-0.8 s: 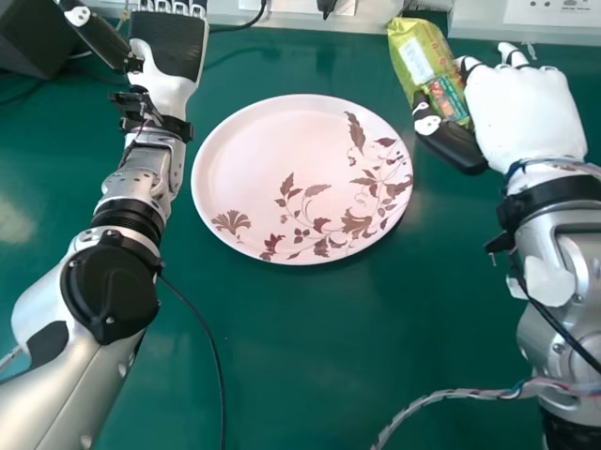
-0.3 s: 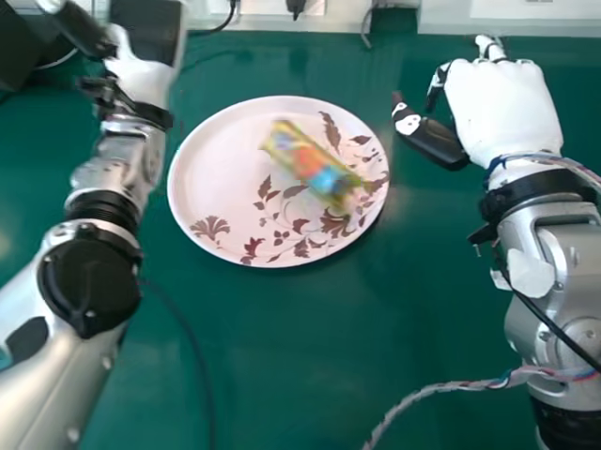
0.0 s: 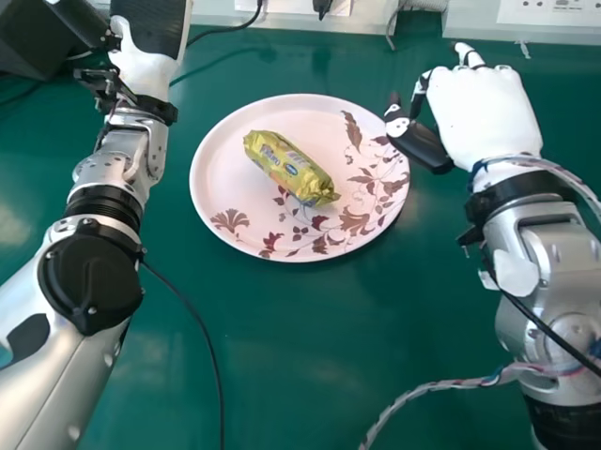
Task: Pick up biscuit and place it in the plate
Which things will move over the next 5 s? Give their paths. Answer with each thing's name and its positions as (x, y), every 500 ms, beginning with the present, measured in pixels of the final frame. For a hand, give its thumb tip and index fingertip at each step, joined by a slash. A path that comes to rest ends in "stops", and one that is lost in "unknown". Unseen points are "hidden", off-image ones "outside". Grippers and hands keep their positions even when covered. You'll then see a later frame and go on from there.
right robot hand: (394, 95)/(413, 115) (387, 98)/(407, 119) (389, 95)/(408, 117) (392, 92)/(409, 114) (390, 86)/(408, 108) (361, 96)/(407, 78) (358, 91)/(404, 46) (341, 104)/(402, 29) (336, 100)/(406, 14) (331, 92)/(410, 4) (337, 68)/(421, 0)

